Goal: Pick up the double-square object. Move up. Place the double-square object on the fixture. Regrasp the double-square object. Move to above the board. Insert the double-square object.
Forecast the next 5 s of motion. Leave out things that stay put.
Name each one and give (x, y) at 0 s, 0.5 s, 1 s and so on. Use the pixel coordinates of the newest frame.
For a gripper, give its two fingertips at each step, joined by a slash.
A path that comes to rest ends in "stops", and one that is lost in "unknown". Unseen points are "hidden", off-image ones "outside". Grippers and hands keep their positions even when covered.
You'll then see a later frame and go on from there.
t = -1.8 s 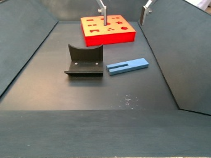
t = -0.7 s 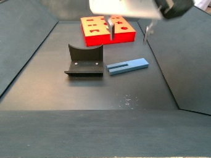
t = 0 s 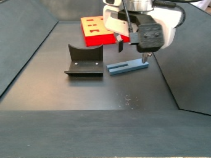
blue double-square object: (128, 66) (128, 66) (128, 66) (128, 66) (129, 68) (130, 69) (132, 70) (133, 63) (134, 52) (137, 37) (134, 28)
gripper: (121, 52)/(142, 61) (125, 54)/(141, 66) (126, 61)/(142, 72) (125, 61)/(141, 74) (125, 62)/(140, 74) (129, 66)/(136, 71) (130, 67)/(137, 73) (132, 61)/(139, 66) (133, 49)/(141, 54) (136, 34)/(145, 39) (140, 19)/(150, 23)

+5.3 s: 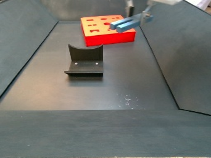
blue double-square object: (132, 22) (120, 24) (109, 25) (97, 23) (86, 19) (85, 23) (86, 36) (86, 50) stops
gripper: (130, 21)/(139, 25) (115, 23)/(126, 25) (103, 24)/(114, 26) (89, 17)/(100, 19) (78, 15)/(91, 16) (78, 14)/(91, 15) (80, 30)/(91, 30) (80, 47)/(90, 46) (80, 47)/(90, 47) (71, 39)/(95, 39) (67, 20)/(94, 20)

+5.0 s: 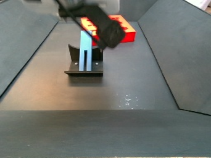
gripper: (67, 20)/(94, 20) outside outside outside outside outside outside outside (70, 7)/(97, 5) (73, 27)/(98, 25) (75, 41)/(98, 40)

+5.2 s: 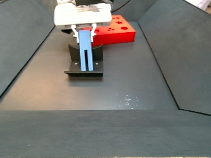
blue double-square object: (86, 50) (83, 37) (79, 16) hidden hidden hidden hidden hidden hidden hidden hidden
gripper: (79, 44)/(94, 43) (78, 33)/(90, 33) (74, 10)/(88, 10) outside outside outside outside outside outside outside outside

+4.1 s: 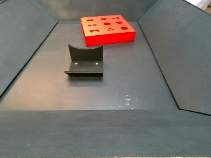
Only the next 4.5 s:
blue double-square object: hidden hidden hidden (99, 0) (97, 2) (95, 4) (91, 7) (91, 8) (91, 9) (91, 10)
gripper: outside outside outside outside outside outside outside (83, 1)/(92, 0) (84, 1)/(92, 0) (86, 2)/(94, 1)

